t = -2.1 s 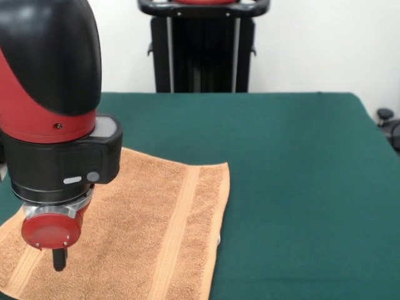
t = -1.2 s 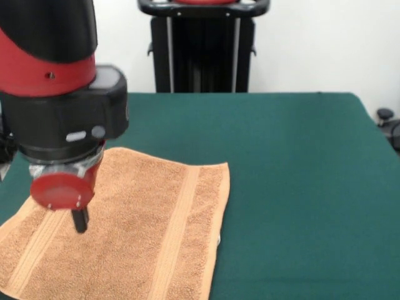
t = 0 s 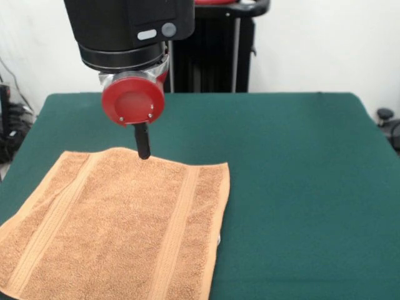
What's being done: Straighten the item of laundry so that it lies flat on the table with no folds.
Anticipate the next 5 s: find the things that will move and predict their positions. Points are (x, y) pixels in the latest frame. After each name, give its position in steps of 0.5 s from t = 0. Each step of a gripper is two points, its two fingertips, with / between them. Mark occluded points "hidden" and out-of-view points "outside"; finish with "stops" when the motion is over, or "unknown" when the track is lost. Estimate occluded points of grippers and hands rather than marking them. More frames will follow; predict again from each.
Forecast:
gripper: (143, 155)/(143, 155) (141, 153)/(141, 153) (121, 149)/(121, 149) (121, 145)/(121, 145) (140, 135)/(140, 135) (130, 129)/(130, 129) (108, 123)/(108, 123) (97, 116)/(97, 116) (97, 114)/(97, 114) (79, 147)/(79, 147) (69, 159)/(69, 159)

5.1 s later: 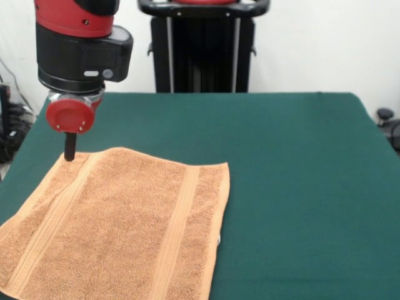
orange towel: (116, 227) (116, 227) (116, 227) (116, 227) (116, 227) (116, 227) (118, 228) (128, 232) (148, 238) stops
gripper: (68, 158)/(68, 158) (71, 158)/(71, 158) (89, 171)/(89, 171) (100, 180)/(100, 180) (105, 185)/(105, 185) (105, 186)/(105, 186) (108, 186)/(108, 186) (142, 201)/(142, 201) (181, 210)/(181, 210) (185, 208)/(185, 208) (165, 178)/(165, 178)

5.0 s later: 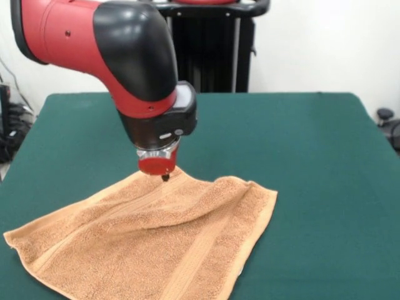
gripper: (165, 178)/(165, 178) (166, 173)/(166, 173) (172, 171)/(172, 171) (185, 174)/(185, 174) (178, 169)/(178, 169) (164, 149)/(164, 149) (160, 136)/(160, 136) (146, 156)/(146, 156) (116, 172)/(116, 172) (115, 175)/(115, 175) (150, 181)/(150, 181)

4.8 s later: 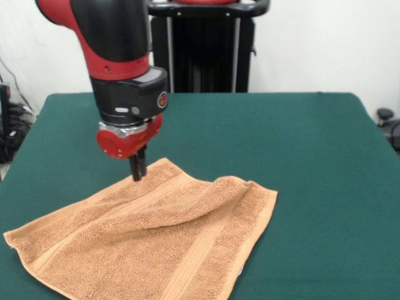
gripper: (140, 179)/(140, 179) (167, 185)/(167, 185) (178, 194)/(178, 194) (175, 196)/(175, 196) (174, 196)/(174, 196) (172, 193)/(172, 193) (155, 170)/(155, 170) (147, 144)/(147, 144) (153, 141)/(153, 141) (152, 133)/(152, 133) (127, 125)/(127, 125)

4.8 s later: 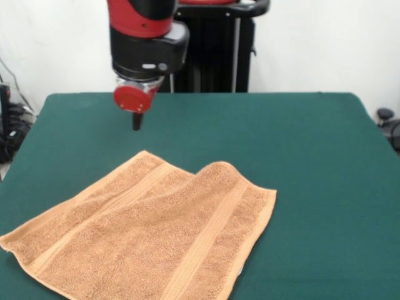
gripper: (137, 128)/(137, 128) (121, 130)/(121, 130) (117, 148)/(117, 148) (104, 153)/(104, 153) (102, 155)/(102, 155) (108, 165)/(108, 165) (115, 178)/(115, 178) (128, 190)/(128, 190) (142, 199)/(142, 199) (142, 201)/(142, 201) (141, 203)/(141, 203)

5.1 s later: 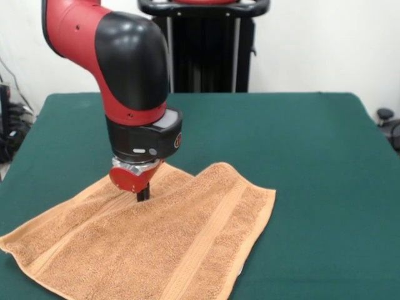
gripper: (141, 203)/(141, 203) (143, 199)/(143, 199) (141, 180)/(141, 180) (144, 164)/(144, 164) (160, 171)/(160, 171) (163, 173)/(163, 173) (162, 173)/(162, 173) (162, 173)/(162, 173) (148, 162)/(148, 162) (103, 135)/(103, 135) (98, 135)/(98, 135)

